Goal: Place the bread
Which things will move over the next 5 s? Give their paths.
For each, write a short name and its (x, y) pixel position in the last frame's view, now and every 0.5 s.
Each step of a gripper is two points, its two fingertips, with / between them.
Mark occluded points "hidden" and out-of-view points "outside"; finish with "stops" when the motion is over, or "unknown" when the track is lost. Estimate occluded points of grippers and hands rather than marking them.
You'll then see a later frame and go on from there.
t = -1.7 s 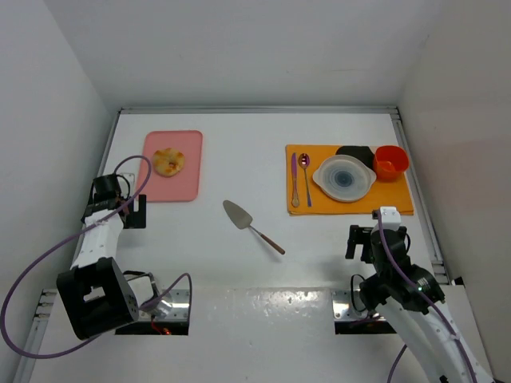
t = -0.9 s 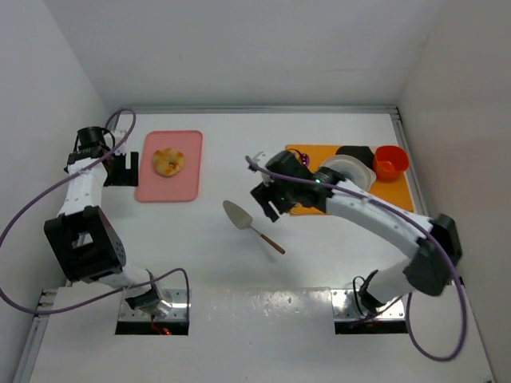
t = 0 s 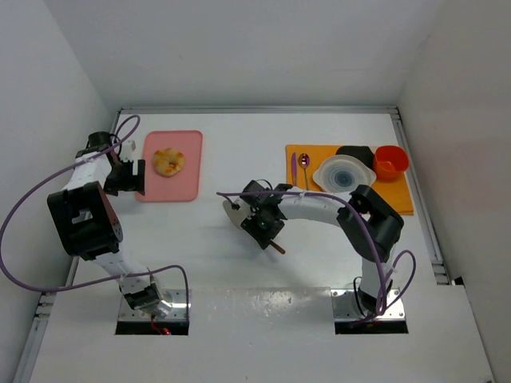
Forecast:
golden bread roll: (168, 162) (168, 162) (168, 162) (168, 162) (168, 162) (170, 165) (177, 177) (191, 194) (196, 200) (188, 204) (178, 209)
pink tray: (170, 166) (170, 166) (170, 166) (170, 166) (170, 166) (171, 169) (177, 181) (191, 199) (197, 206) stops
cake server with wooden handle: (252, 227) (255, 219) (258, 212) (263, 205) (268, 203) (265, 196) (247, 185) (238, 187) (228, 198) (214, 209) (201, 216)
robot's left gripper: (118, 194)/(143, 193) (118, 194)/(143, 193) (118, 194)/(143, 193) (120, 191)/(139, 191) (135, 188)/(143, 188) (137, 190)/(137, 190) (139, 199)/(139, 199) (153, 213)/(153, 213) (155, 216)/(155, 216) stops
robot's right gripper: (264, 246)/(271, 238) (262, 244)/(267, 238) (270, 241)/(271, 239) (283, 216)/(284, 215) (291, 214)/(292, 212) (288, 208)/(289, 207) (268, 188)/(269, 187) (262, 189)/(262, 187) (272, 198)/(272, 196) (252, 209)/(252, 207) (234, 218)/(234, 216)

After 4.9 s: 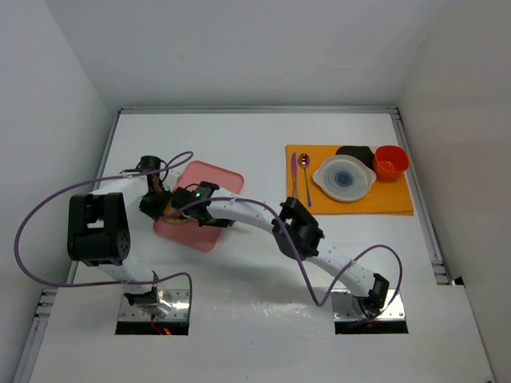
golden bread roll: (178, 209) (176, 204) (177, 199) (181, 193) (181, 190) (212, 177) (251, 164) (331, 169) (342, 173) hidden (344, 180)
pink tray: (199, 206) (199, 206) (198, 205) (196, 204) (186, 197) (182, 193) (179, 190) (176, 187) stops
cake server with wooden handle: (201, 216) (198, 217) (201, 216) (209, 215) (208, 215) (238, 204) (274, 193) (345, 199) (353, 196) (357, 196) (365, 192)
robot's left gripper: (157, 218)/(157, 218) (158, 218)/(158, 218) (157, 219)/(157, 219) (155, 219)/(155, 219) (148, 218)/(148, 218) (146, 217)/(146, 217) (145, 216)/(145, 216) (141, 211)/(141, 211) stops
robot's right gripper: (235, 217)/(236, 215) (227, 220)/(228, 218) (228, 221)/(229, 219) (229, 222)/(229, 221) (225, 221)/(226, 220) (234, 208)/(235, 206) (287, 202)/(289, 201) (356, 211)/(357, 210) (367, 210)/(368, 209) (374, 206)/(375, 205) (386, 204)/(388, 202)

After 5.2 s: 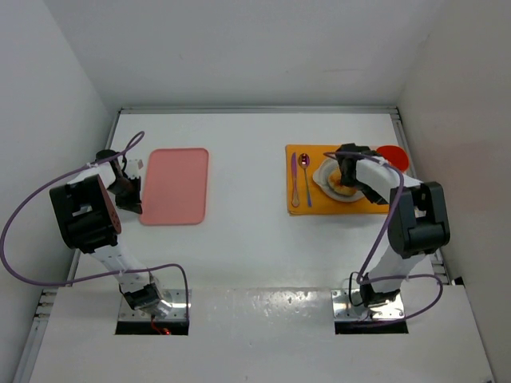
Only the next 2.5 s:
cake server with wooden handle: (370, 189) (360, 206) (335, 252) stops
robot's left gripper: (140, 211)/(140, 211) (138, 210)/(138, 210) (137, 210)/(139, 209) (133, 211)/(143, 210) (122, 206)/(142, 205) (123, 216)/(145, 214)
robot's right gripper: (398, 201)/(399, 200) (366, 211)/(367, 210) (352, 265)/(353, 264) (346, 273)/(355, 255) (343, 241)/(372, 232) (373, 248)/(404, 261)

